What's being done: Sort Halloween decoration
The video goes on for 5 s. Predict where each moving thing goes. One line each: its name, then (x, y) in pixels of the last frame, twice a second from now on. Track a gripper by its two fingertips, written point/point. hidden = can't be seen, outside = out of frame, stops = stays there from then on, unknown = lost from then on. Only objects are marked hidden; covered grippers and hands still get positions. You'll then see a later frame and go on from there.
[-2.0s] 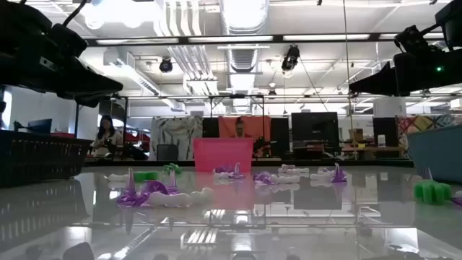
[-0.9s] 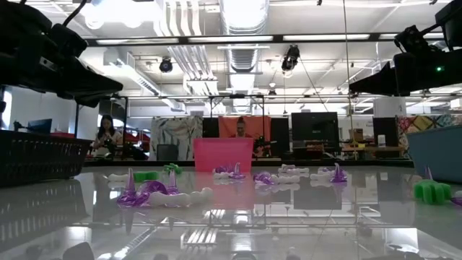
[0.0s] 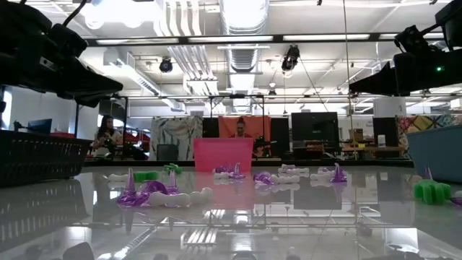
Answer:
robot's left gripper: (120, 89)/(120, 89) (120, 89)/(120, 89) (129, 78)/(129, 78) (130, 74)/(130, 74) (128, 54)/(128, 54) (133, 40)/(133, 40) (143, 48)/(143, 48) (148, 39)/(148, 39) (145, 28)/(145, 28) stops
robot's right gripper: (349, 99)/(351, 98) (349, 99)/(351, 98) (349, 97)/(351, 98) (348, 95)/(352, 103) (344, 91)/(347, 101) (315, 92)/(319, 98) (299, 110)/(304, 112) (285, 126)/(285, 127) (245, 143)/(244, 143) (235, 158)/(235, 156) (236, 165)/(236, 165)

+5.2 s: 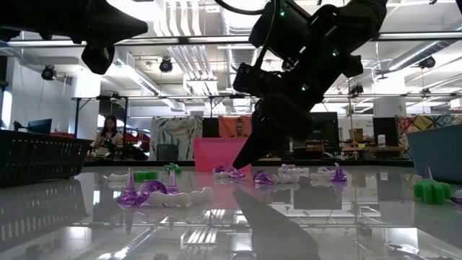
purple witch hat: (237, 172) (241, 135) (365, 102) (445, 101) hidden hidden hidden hidden hidden hidden hidden
robot's left gripper: (146, 28)/(146, 28) (146, 26)/(146, 26) (148, 25)/(148, 25) (148, 26)/(148, 26) (151, 31)/(151, 31) (164, 46)/(164, 46) (172, 96)/(172, 96) (173, 134)/(174, 136) (172, 147)/(174, 150) (173, 149)/(175, 152) (171, 160)/(172, 164)
robot's right gripper: (236, 164)/(236, 164) (244, 124)/(244, 124) (409, 93)/(409, 93) (436, 99)/(436, 99) (383, 96)/(384, 97) (318, 62)/(319, 65) (307, 47)/(308, 52) (305, 54)/(306, 58) stops

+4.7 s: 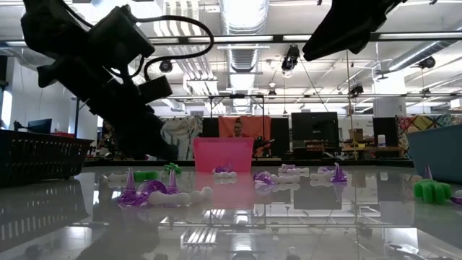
green toy spider: (173, 169) (173, 169) (173, 169) (173, 169) (173, 169) (174, 169) (174, 169) (175, 170) (175, 170) (177, 155) (182, 119)
robot's left gripper: (172, 156)/(174, 159) (170, 162)/(172, 166) (170, 162)/(171, 166) (169, 163)/(171, 166) (169, 164)/(171, 166) (172, 164)/(172, 164) (173, 146)/(173, 146) (173, 158)/(176, 163) (172, 165)/(174, 169) (172, 168)/(172, 168) (181, 124)/(182, 124)

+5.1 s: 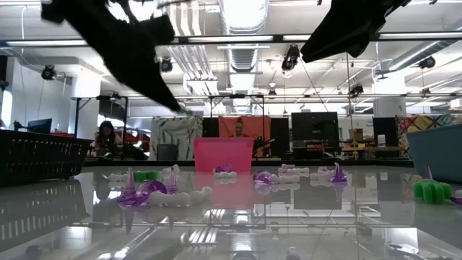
green toy spider: (183, 112) (79, 87) hidden hidden hidden hidden hidden hidden hidden hidden hidden
robot's left gripper: (175, 108)/(175, 108) (71, 81)/(71, 80) outside (16, 132)/(3, 134) (69, 111)/(60, 112) (116, 35)/(114, 31) (135, 20)/(128, 15) outside (132, 4)/outside (136, 10)/(132, 5) (136, 11)/(132, 5)
robot's right gripper: (303, 55)/(304, 60) (302, 54)/(303, 59) (300, 50)/(300, 56) (300, 50)/(300, 56) (296, 50)/(297, 53) (276, 56)/(279, 60) (267, 76)/(270, 78) (263, 83)/(266, 85) (247, 90)/(249, 92) (228, 118)/(232, 118) (226, 133)/(229, 132)

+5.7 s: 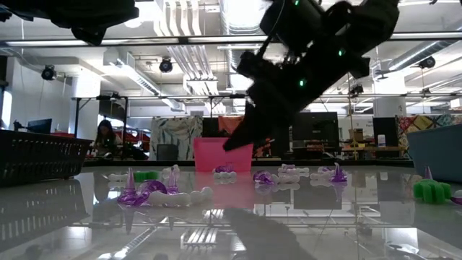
small white plastic decoration: (229, 175) (229, 175) (229, 175) (229, 175) (229, 175) (225, 175) (222, 174) (221, 172) (219, 159) (216, 129) (220, 110)
robot's left gripper: (137, 11)/(134, 6) (138, 12)/(135, 7) (141, 15)/(138, 10) (142, 16)/(139, 11) (142, 16)/(139, 11) (142, 16)/(139, 11) (142, 16)/(139, 11) (142, 16)/(139, 11) (142, 16)/(139, 11) outside outside
robot's right gripper: (227, 152)/(231, 149) (230, 173)/(233, 168) (227, 176)/(228, 172) (229, 179)/(230, 174) (230, 180)/(231, 175) (231, 180)/(231, 178) (230, 177)/(230, 177) (225, 169)/(225, 169) (224, 158)/(224, 158) (223, 132)/(223, 132) (219, 101)/(219, 101)

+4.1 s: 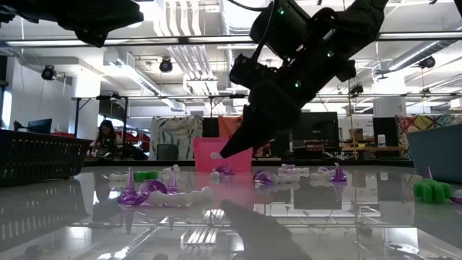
small white plastic decoration: (218, 155) (215, 122) (221, 106) (225, 110) hidden hidden hidden hidden hidden hidden hidden
robot's left gripper: (142, 15)/(139, 10) outside outside outside outside outside (149, 15)/(147, 9) (154, 78)/(154, 75) (159, 137)/(157, 138) (166, 143)/(165, 144) (170, 154)/(170, 155)
robot's right gripper: (223, 152)/(223, 152) (220, 118)/(220, 118) (222, 102)/(222, 102) (227, 110)/(228, 110) (223, 102)/(228, 104) (248, 84)/(251, 87) (280, 72)/(280, 78) (307, 81)/(306, 85) (313, 69)/(312, 74) (311, 64)/(310, 69) (309, 68)/(309, 73)

